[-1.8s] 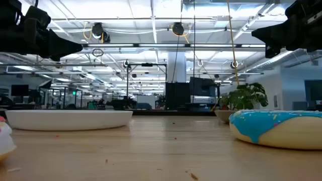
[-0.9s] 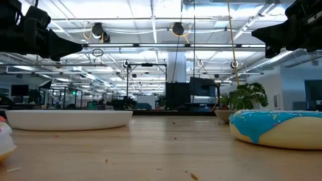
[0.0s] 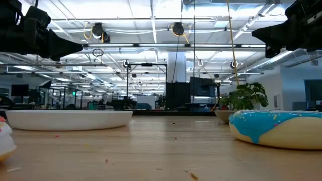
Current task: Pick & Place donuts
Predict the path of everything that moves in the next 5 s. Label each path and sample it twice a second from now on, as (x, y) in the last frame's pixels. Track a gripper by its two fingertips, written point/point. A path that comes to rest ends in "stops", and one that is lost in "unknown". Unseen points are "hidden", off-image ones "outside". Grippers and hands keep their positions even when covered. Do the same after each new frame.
robot's left gripper: (84, 48)/(84, 48) (84, 48)/(84, 48) (84, 48)/(84, 48) (84, 48)/(84, 48) (84, 48)/(84, 48) (84, 48)/(84, 48) (84, 48)/(84, 48) (84, 48)/(84, 47) (82, 34)/(81, 32) (79, 33)/(79, 32) (39, 40)/(39, 40)
robot's right gripper: (256, 34)/(256, 34) (256, 34)/(256, 34) (256, 34)/(256, 34) (256, 34)/(256, 34) (256, 34)/(256, 34) (256, 34)/(256, 34) (256, 34)/(256, 34) (256, 33)/(256, 33) (256, 38)/(256, 38) (256, 39)/(256, 39) (256, 42)/(256, 42)

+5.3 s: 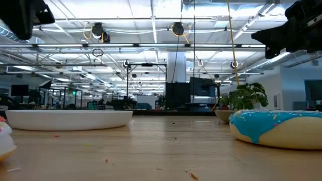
white-iced donut with red topping: (0, 129) (0, 129) (0, 129) (0, 129) (0, 129) (0, 129) (0, 129) (9, 102) (25, 57) (41, 12) (47, 13)
robot's left gripper: (28, 41)/(24, 38) (41, 25)/(25, 17) (53, 42)/outside (44, 46)/outside (23, 77)/outside (22, 107)/outside (11, 137)/outside (5, 141)/outside (28, 116)/outside (54, 19)/outside (51, 30)/(42, 17)
robot's right gripper: (255, 36)/(255, 36) (256, 33)/(256, 33) (256, 29)/(256, 29) (256, 26)/(256, 26) stops

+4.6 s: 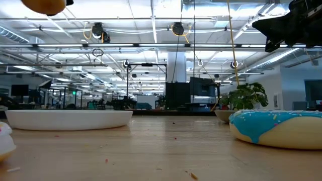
white-iced donut with red topping: (44, 3) (48, 15) (73, 34) (91, 64) (87, 91) (79, 112) (80, 115) stops
robot's left gripper: (57, 16)/outside (53, 31)/(45, 18) (79, 44)/(76, 37) (105, 70)/(101, 65) (93, 92)/(90, 89) (80, 120)/(75, 120) (82, 125)/(73, 127) (87, 120)/(74, 123) (90, 91)/(78, 91) (53, 38)/(47, 35) (7, 21)/(6, 21)

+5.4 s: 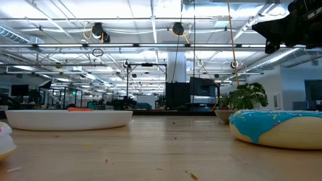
white-iced donut with blue topping: hidden hidden hidden hidden hidden hidden hidden hidden (15, 26) (61, 55) (54, 105)
robot's left gripper: outside outside outside outside outside outside outside outside (23, 32)/(18, 21) (66, 62)/(65, 57) (57, 108)/(52, 109)

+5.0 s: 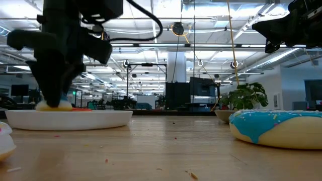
white-iced donut with blue topping: (54, 105) (53, 109) (55, 112) (58, 115) stops
robot's left gripper: (57, 108)/(52, 109) (57, 112)/(49, 113) (59, 111)/(39, 115) (59, 95)/(36, 95) outside outside outside outside outside outside outside

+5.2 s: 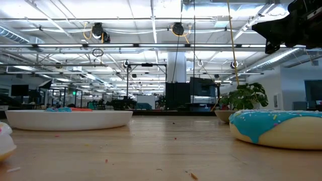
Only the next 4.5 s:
white-iced donut with dark topping: hidden hidden hidden (30, 42) (64, 43) (81, 51) (113, 66) (110, 108) (108, 116) hidden
robot's left gripper: outside outside outside (62, 50)/(53, 41) (73, 53)/(66, 43) (90, 60)/(86, 53) (119, 73)/(118, 70) (115, 112)/(113, 112) (114, 122)/(109, 124) (120, 102)/(110, 103)

